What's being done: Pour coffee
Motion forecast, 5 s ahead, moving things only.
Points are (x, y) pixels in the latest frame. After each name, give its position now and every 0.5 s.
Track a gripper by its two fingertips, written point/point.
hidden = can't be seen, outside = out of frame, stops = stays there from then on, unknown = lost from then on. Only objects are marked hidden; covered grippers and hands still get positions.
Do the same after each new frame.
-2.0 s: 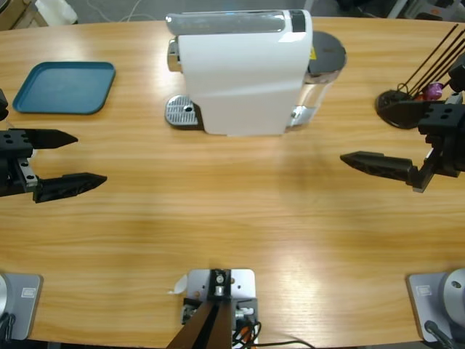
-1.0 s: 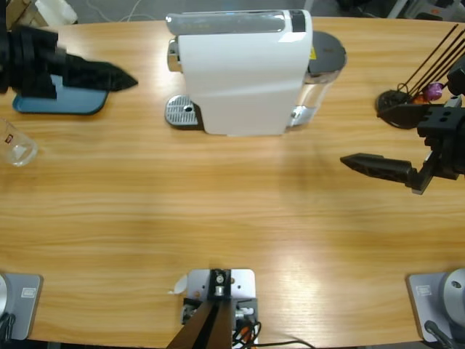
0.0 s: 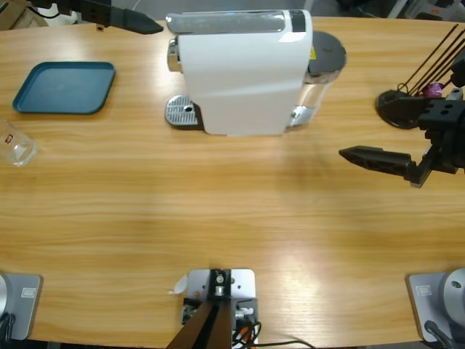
silver coffee machine lever: (225, 23) (225, 23) (226, 22) (226, 21) (237, 14) (279, 7) stops
robot's left gripper: (147, 17)/outside (163, 8)/outside (161, 5)/(161, 5) (162, 6)/(162, 6) outside outside outside (104, 59)/(139, 95) (98, 86)/(132, 119) stops
robot's right gripper: (363, 155)/(398, 111) (363, 155)/(398, 111) (363, 154)/(398, 110) (362, 154)/(398, 110) (363, 154)/(399, 110) (366, 149)/(403, 107) (420, 97)/outside outside (443, 96)/outside (434, 96)/(462, 98) (437, 98)/(443, 99)

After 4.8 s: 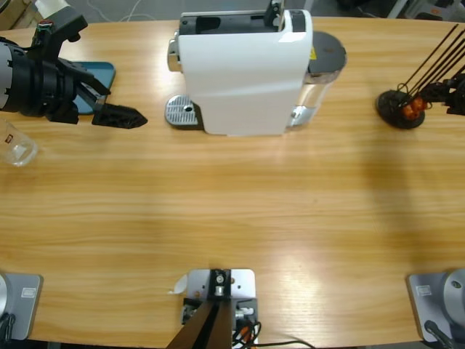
purple coffee capsule: hidden hidden hidden hidden hidden (390, 4) (308, 5) (211, 7) (196, 12) (207, 17) (206, 18)
robot's left gripper: (96, 85)/(131, 116) (95, 92)/(129, 123) (94, 96)/(128, 128) (95, 96)/(129, 127) (95, 96)/(129, 127) (94, 98)/(128, 128) (75, 86)/(110, 118) (65, 71)/(102, 102) (69, 90)/(104, 121) (72, 90)/(106, 122) (73, 91)/(107, 122)
robot's right gripper: (436, 98)/(449, 99) (438, 99)/(441, 99) (443, 96)/(443, 96) outside outside outside (306, 5)/(306, 5) (223, 13)/(223, 13) (206, 11)/(206, 11) (218, 12)/(218, 12) (213, 27)/outside

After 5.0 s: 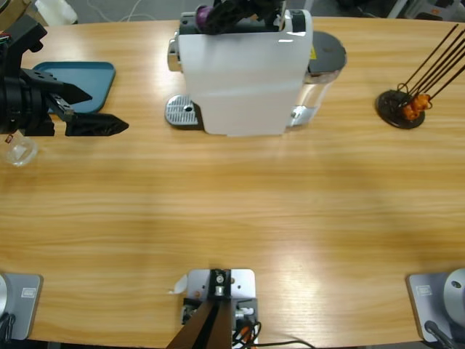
robot's left gripper: (73, 91)/(107, 122) (74, 94)/(108, 126) (75, 97)/(109, 128) (76, 97)/(110, 127) (76, 97)/(110, 128) (75, 101)/(109, 131) stops
robot's right gripper: (213, 27)/outside (214, 24)/outside outside outside outside outside (207, 6)/outside (208, 10)/outside (209, 7)/(213, 1) (211, 10)/(214, 5) (214, 12)/(216, 7)

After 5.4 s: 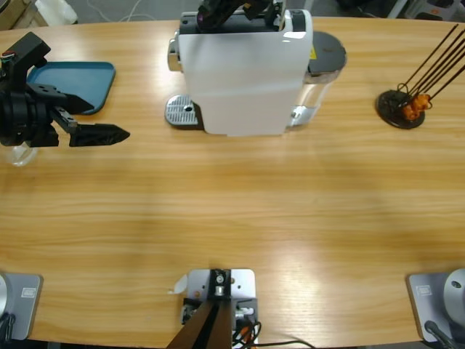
purple coffee capsule: (209, 20) (209, 20) (209, 20) hidden hidden (203, 20) (201, 19) (198, 11) (194, 4) (193, 8) (193, 20)
robot's right gripper: (216, 6)/(216, 6) outside outside (202, 17)/outside (206, 19)/(220, 4) (208, 17)/(217, 8) (207, 1)/(207, 1) outside outside outside (210, 6)/(210, 6)

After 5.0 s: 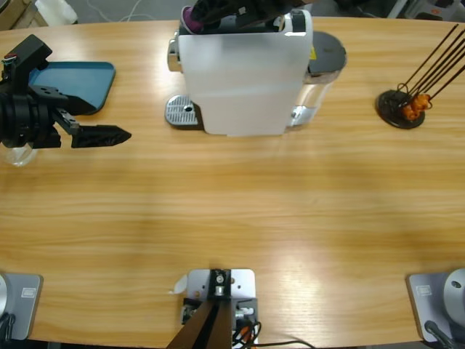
silver coffee machine lever: (279, 7) (279, 7) (279, 7) (279, 7) (279, 7) (272, 7) (257, 8) (240, 9) (227, 14) (224, 20) (225, 23)
purple coffee capsule: (193, 20) (208, 25) hidden hidden hidden hidden hidden hidden hidden hidden hidden
robot's left gripper: (78, 104)/(111, 134) (78, 103)/(111, 134) (79, 101)/(112, 131) (70, 96)/(103, 127) (61, 93)/(92, 128) (60, 99)/(90, 135) stops
robot's right gripper: (210, 6)/(210, 6) (191, 5)/(241, 4) (160, 1)/outside (299, 38)/(299, 38) outside outside outside outside (193, 1)/(193, 1) (185, 27)/(185, 27) (163, 14)/(222, 5)

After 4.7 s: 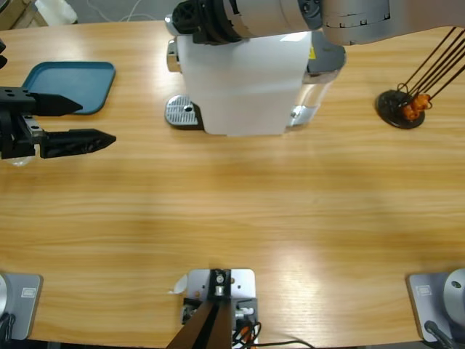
clear glass cup: (13, 142) (13, 142) (13, 142) (13, 142) (13, 142) (13, 142) (13, 142) (13, 142) (15, 141) (36, 123) (90, 99)
robot's left gripper: (59, 102)/(88, 138) (58, 102)/(88, 138) outside/(31, 130) outside outside outside outside/(5, 119) outside/(11, 126) outside/(5, 128) (15, 118)/(15, 118) (89, 76)/(89, 76)
robot's right gripper: (167, 23)/(199, 28) outside (318, 80)/(369, 43) (357, 158)/(398, 115) (357, 162)/(397, 119) (353, 161)/(394, 119) (350, 159)/(390, 118) (350, 157)/(391, 117) (350, 157)/(391, 117) (350, 157)/(391, 118) (351, 151)/(392, 115)

